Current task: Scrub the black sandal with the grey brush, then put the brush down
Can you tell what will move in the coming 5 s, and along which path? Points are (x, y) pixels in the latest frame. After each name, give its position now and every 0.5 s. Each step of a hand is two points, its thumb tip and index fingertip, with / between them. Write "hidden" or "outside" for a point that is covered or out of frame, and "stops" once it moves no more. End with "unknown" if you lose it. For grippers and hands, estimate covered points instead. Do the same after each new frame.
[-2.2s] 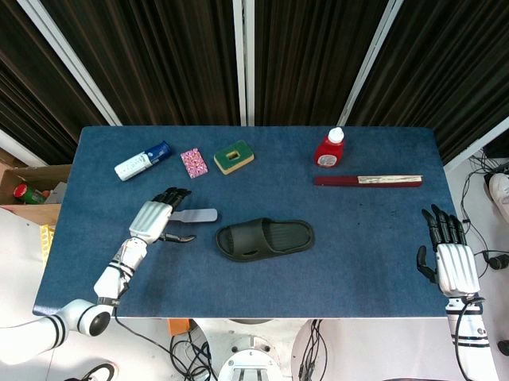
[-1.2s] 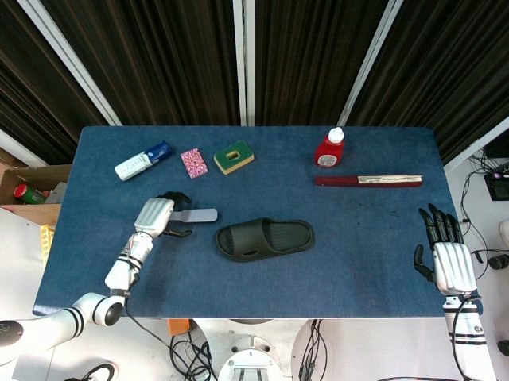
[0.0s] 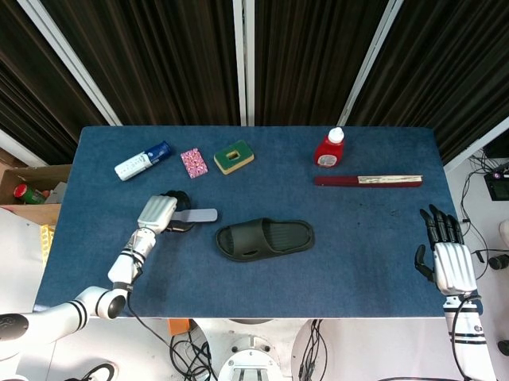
grey brush: (180, 216) (179, 215) (176, 211) (172, 207) (173, 209) (177, 211) (180, 213) (196, 214) (209, 214) (213, 214) (221, 217)
left robot hand: (192, 225)/(188, 207) (191, 224)/(188, 208) (186, 219)/(186, 206) (181, 215)/(181, 201) (180, 216)/(182, 204) (184, 219)/(187, 206) (187, 221)/(190, 207) (202, 223)/(206, 209) (214, 223)/(219, 209) (217, 223)/(222, 209) (224, 226)/(230, 212)
right robot hand: (422, 244)/(421, 210) (420, 245)/(418, 210) (419, 245)/(416, 211) (418, 246)/(415, 211) (423, 244)/(422, 207) (423, 243)/(423, 205) (418, 244)/(417, 207) (383, 255)/(373, 223) (341, 265)/(324, 239) (314, 268)/(293, 247) (307, 268)/(287, 247)

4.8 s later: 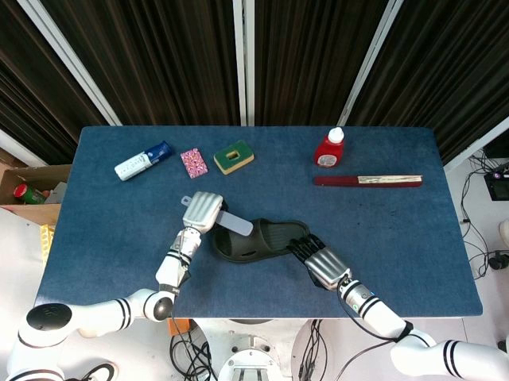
grey brush: (217, 216) (227, 220) (213, 211) (214, 210) (218, 218) (199, 205) (221, 220) (208, 214) (179, 205) (154, 219) (154, 219)
left robot hand: (220, 225)/(226, 211) (230, 227)/(235, 214) (218, 220)/(222, 206) (220, 218)/(224, 206) (222, 226)/(227, 214) (204, 213)/(208, 199) (225, 227)/(231, 214) (213, 221)/(217, 208) (184, 215)/(188, 200) (160, 229)/(164, 214) (160, 229)/(163, 214)
right robot hand: (308, 268)/(287, 247) (307, 268)/(286, 248) (307, 268)/(285, 248) (307, 268)/(285, 248) (306, 268)/(285, 248) (306, 268)/(285, 248) (306, 268)/(284, 248) (306, 268)/(284, 248) (309, 266)/(287, 244) (324, 252)/(307, 222) (346, 239)/(334, 205)

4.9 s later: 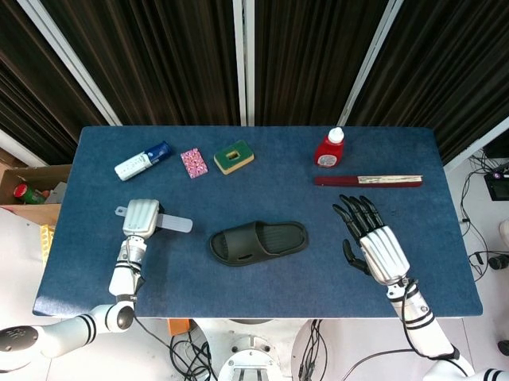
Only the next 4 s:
left robot hand: (160, 229)/(163, 214) (160, 229)/(163, 214) (157, 230)/(157, 207) (156, 230)/(154, 199) (158, 229)/(159, 199) (156, 230)/(154, 197) (146, 234)/(152, 198) (130, 244)/(137, 199) (116, 258)/(97, 209)
right robot hand: (346, 240)/(333, 206) (347, 239)/(335, 204) (346, 239)/(335, 203) (346, 239)/(335, 204) (347, 239)/(335, 204) (349, 239)/(338, 203) (350, 239)/(340, 203) (360, 238)/(352, 202) (397, 251)/(397, 216)

